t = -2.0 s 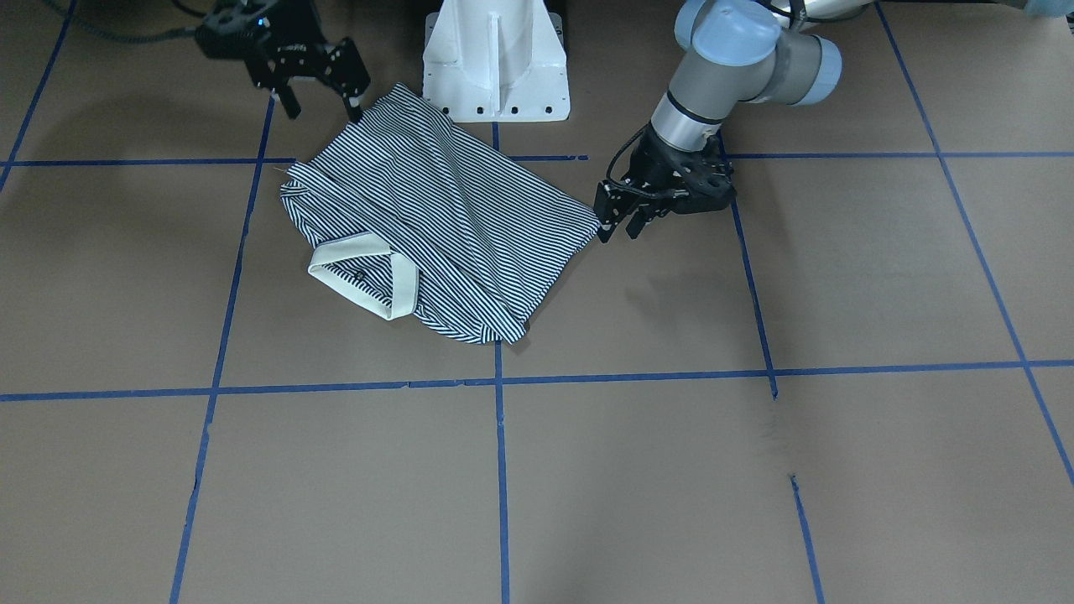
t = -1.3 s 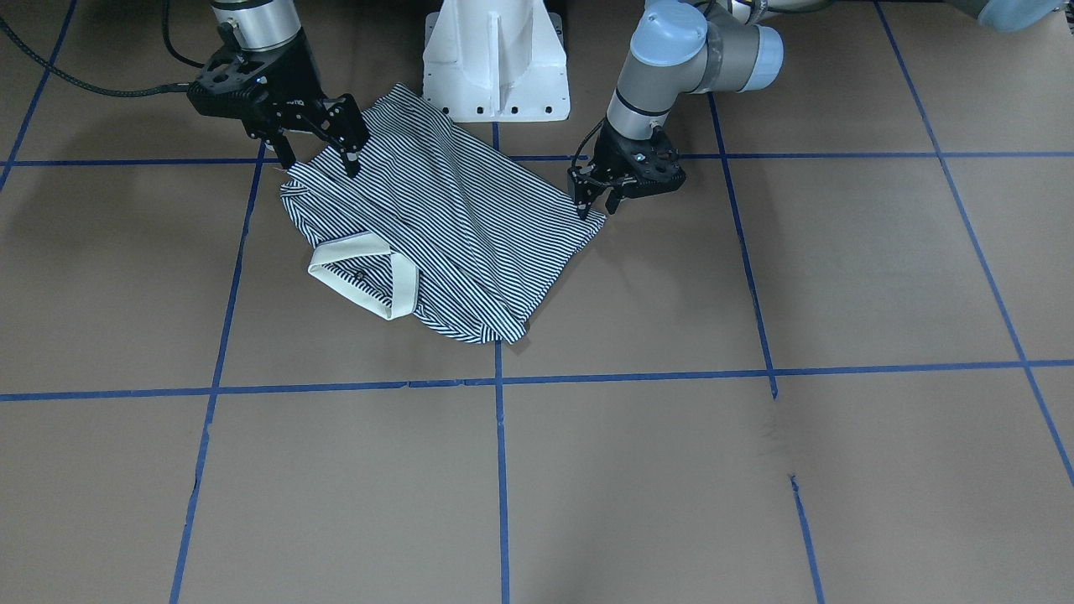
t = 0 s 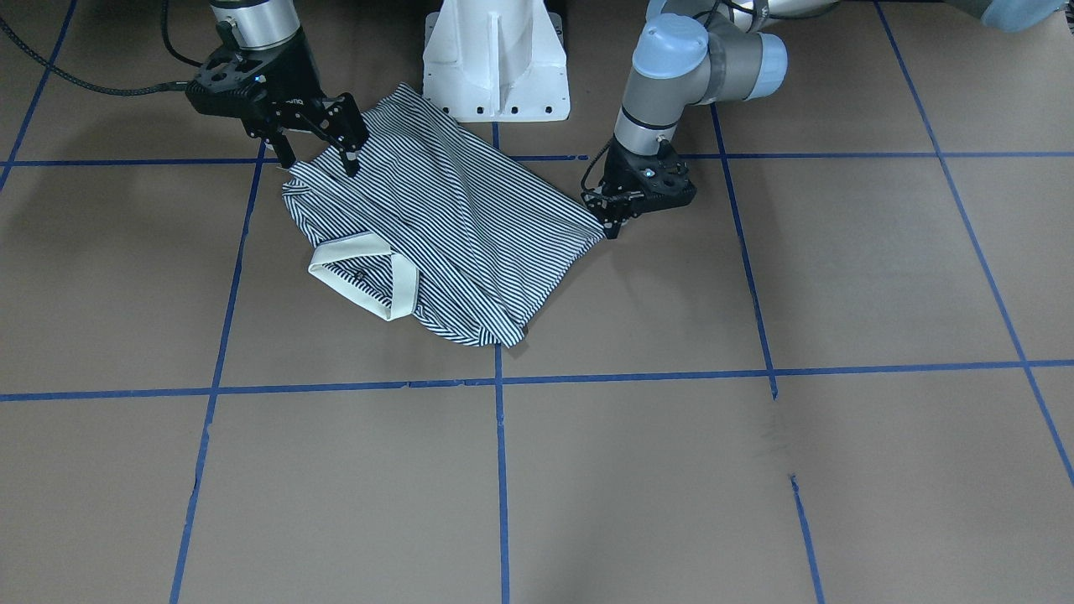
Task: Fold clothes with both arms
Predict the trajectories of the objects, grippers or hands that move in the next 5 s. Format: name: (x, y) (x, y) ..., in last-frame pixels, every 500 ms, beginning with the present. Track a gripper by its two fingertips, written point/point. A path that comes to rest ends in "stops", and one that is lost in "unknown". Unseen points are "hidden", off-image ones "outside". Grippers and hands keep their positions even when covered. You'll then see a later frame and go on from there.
striped shirt with white collar: (441, 221) (493, 277) (529, 318) (550, 346) stops
robot's left gripper: (609, 238)/(609, 238) (659, 329)/(658, 329) (666, 467)/(666, 467) (694, 474)/(679, 476) (713, 407)/(692, 408) (718, 402)/(697, 403) (724, 399)/(703, 400) stops
robot's right gripper: (354, 175)/(294, 168) (356, 169)/(296, 163) (357, 167)/(297, 162) (375, 181)/(316, 179) (437, 208)/(378, 205) (491, 207)/(433, 207) (517, 220)/(462, 228) (516, 215)/(463, 225) (511, 214)/(459, 224) (487, 217)/(436, 227) (441, 217)/(388, 228)

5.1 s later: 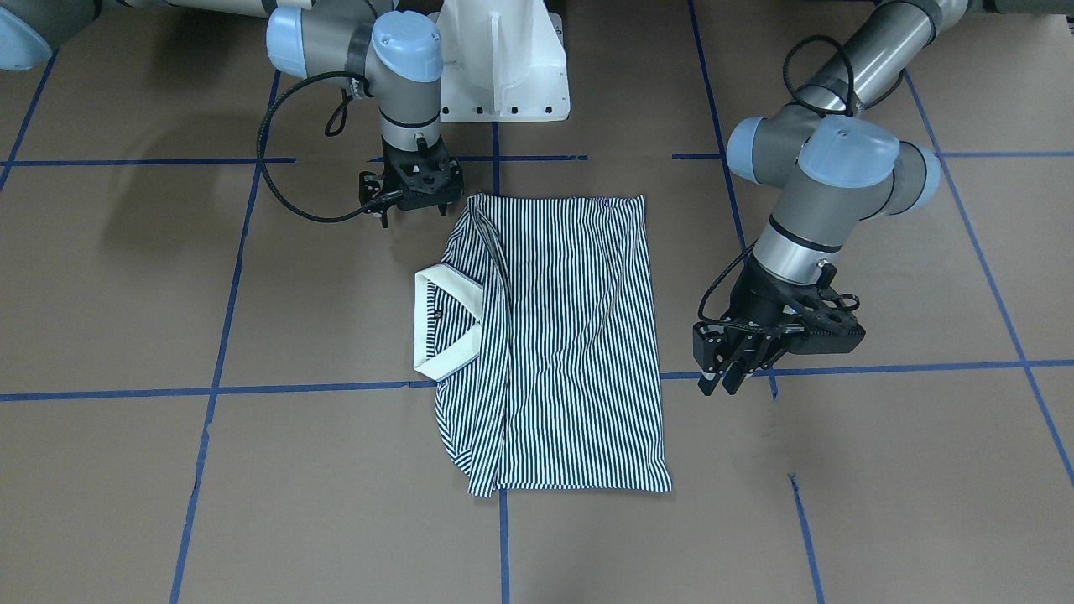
robot's left gripper: (726, 391)/(704, 392) (734, 384)/(711, 384) (737, 378)/(714, 379) (738, 378)/(715, 378) (739, 378)/(715, 378) (739, 377)/(716, 378) (745, 369)/(721, 370) (780, 329)/(756, 328) (786, 321)/(762, 321) stops
robot's right gripper: (441, 216)/(388, 227) (482, 223)/(427, 235) (505, 237)/(453, 249) (501, 243)/(450, 254) (482, 253)/(431, 266) (439, 256)/(385, 269) (456, 258)/(400, 272) (506, 281)/(451, 295) (511, 296)/(457, 309) (475, 305)/(420, 318) (436, 310)/(378, 323)

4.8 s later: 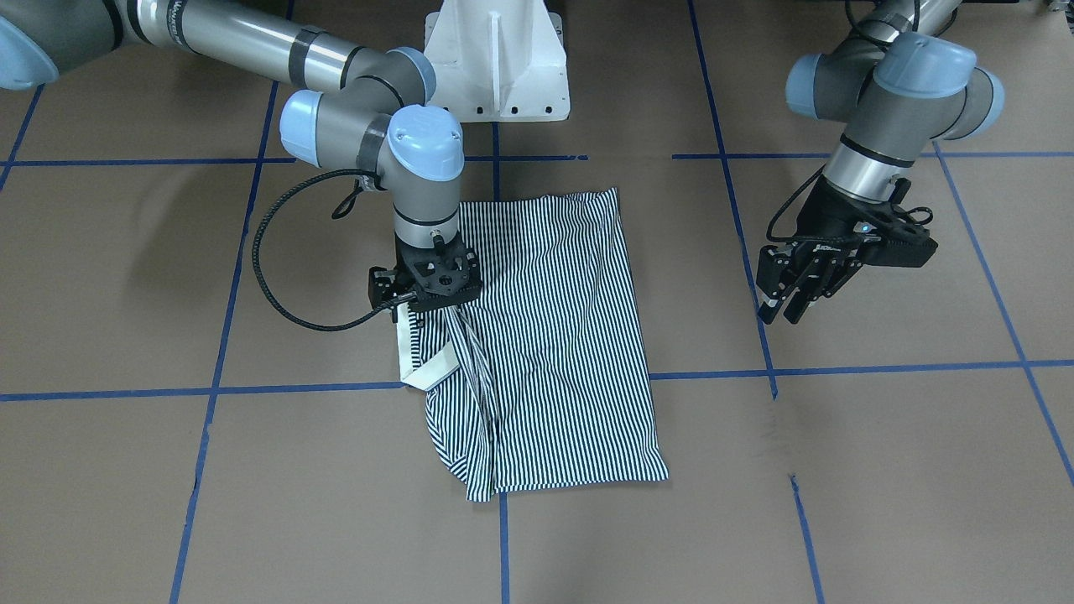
robot's right gripper: (454, 308)/(396, 321) (409, 304)/(350, 318) (444, 304)/(384, 319) (485, 349)/(425, 362) (466, 383)/(405, 396) (418, 412)/(353, 427) (470, 356)/(406, 363) (494, 255)/(444, 249) (485, 227)/(448, 216) (475, 227)/(441, 216) (465, 229)/(436, 219)

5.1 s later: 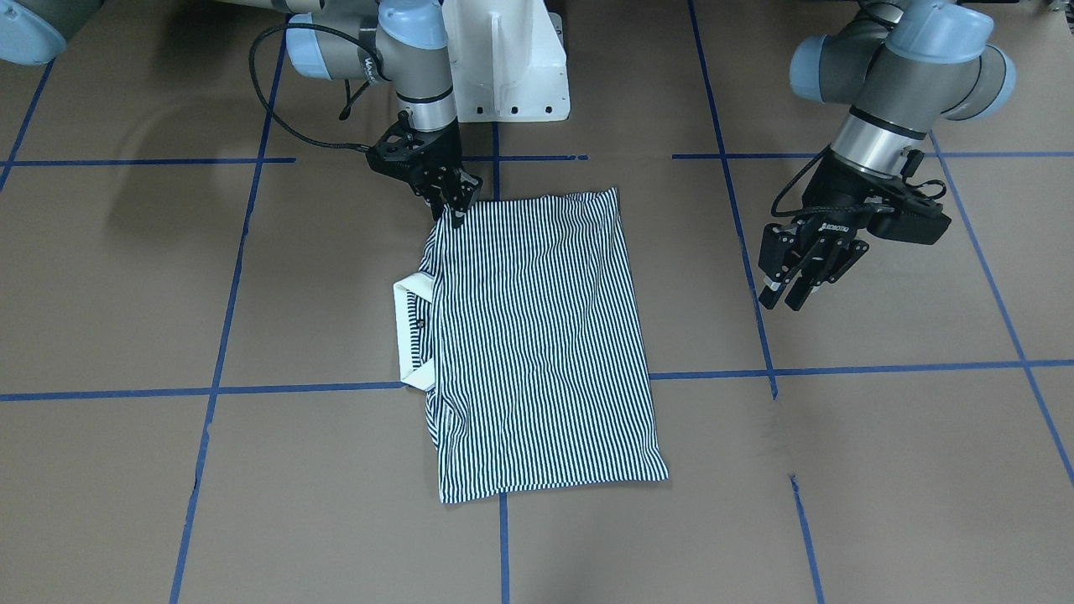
striped shirt with white collar: (534, 346) (531, 340) (529, 334) (527, 329) (527, 327) (527, 325) (526, 324) (526, 321) (517, 304) (513, 310) (513, 333)
robot's left gripper: (789, 309)/(765, 307) (789, 308)/(764, 306) (751, 280)/(731, 279) (666, 221)/(648, 223) (630, 194)/(611, 199) (621, 184)/(601, 190) (620, 185)/(604, 190) (606, 180)/(606, 181) (588, 140)/(587, 141) (607, 212)/(607, 212) (616, 243)/(615, 244)
robot's right gripper: (462, 229)/(437, 220) (452, 226)/(450, 225) (454, 220)/(452, 219) (456, 196)/(454, 196) (453, 196)/(451, 195) (453, 197)/(450, 196) (453, 196)/(451, 196) (453, 194)/(451, 193) (439, 157)/(436, 156) (440, 223)/(437, 222) (449, 276)/(446, 275)

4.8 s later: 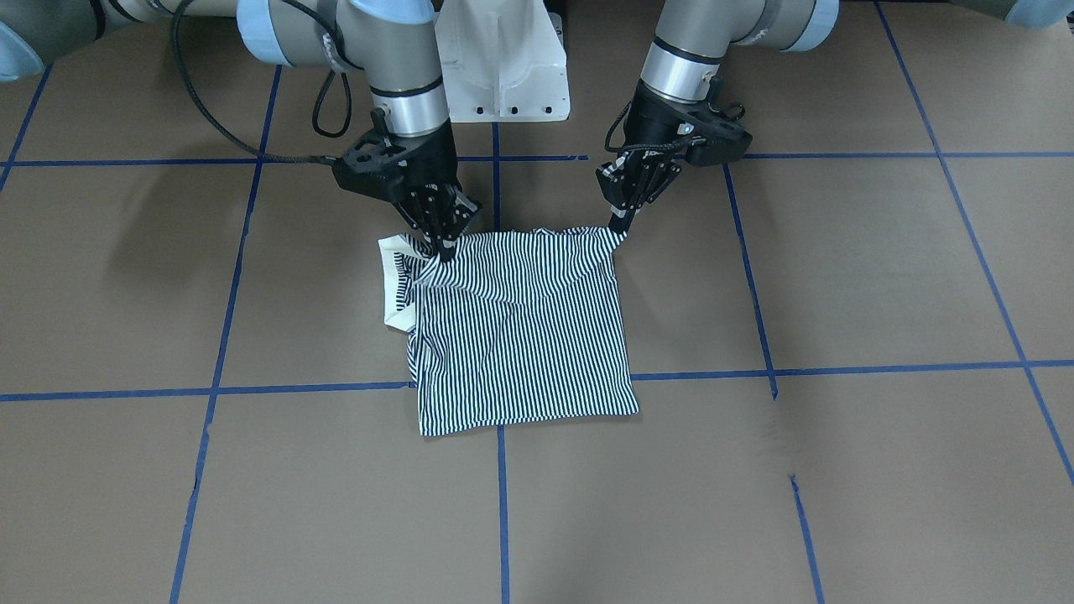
striped shirt with white collar: (513, 329) (513, 340) (513, 352) (513, 357) stops
robot's left gripper: (617, 233)/(616, 233) (615, 268)/(614, 269) (629, 342)/(627, 343) (685, 432)/(662, 436) (686, 401)/(657, 403) (590, 330)/(590, 330) (545, 312)/(544, 312) (558, 371)/(558, 371) (620, 475)/(619, 476) (651, 458)/(651, 458) (845, 437)/(845, 437)
robot's right gripper: (448, 261)/(445, 260) (452, 299)/(449, 298) (458, 369)/(454, 368) (442, 466)/(424, 459) (428, 483)/(372, 464) (403, 469)/(339, 453) (396, 469)/(333, 454) (388, 461)/(325, 447) (383, 451)/(321, 438) (393, 445)/(329, 433) (279, 446)/(210, 444)

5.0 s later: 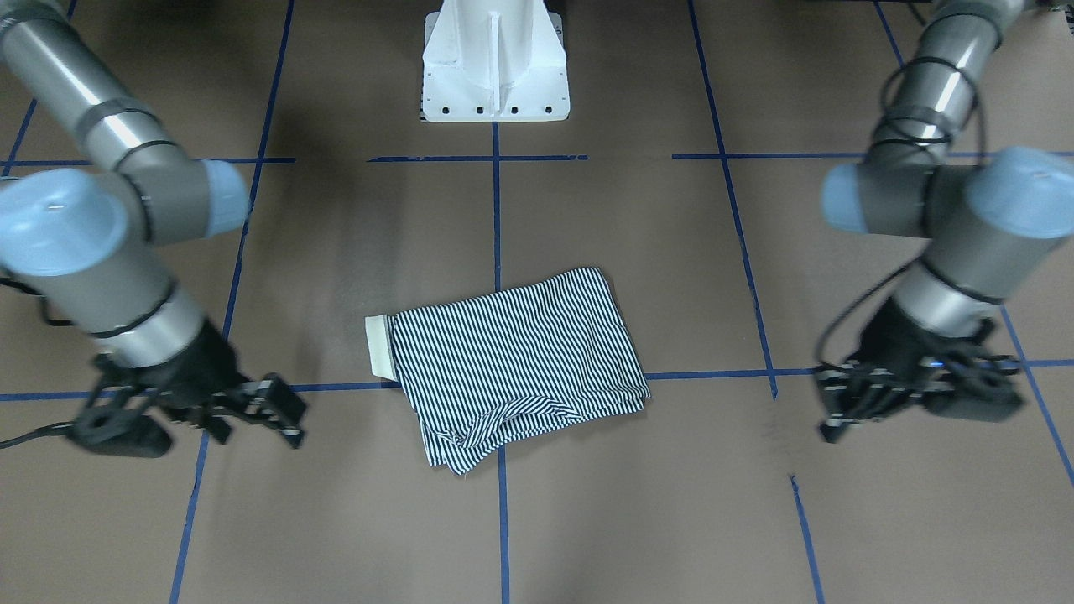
robot's left gripper: (820, 437)/(820, 437) outside outside outside outside outside outside outside outside outside outside
robot's right gripper: (302, 445)/(234, 441) outside outside outside outside outside outside outside outside outside outside

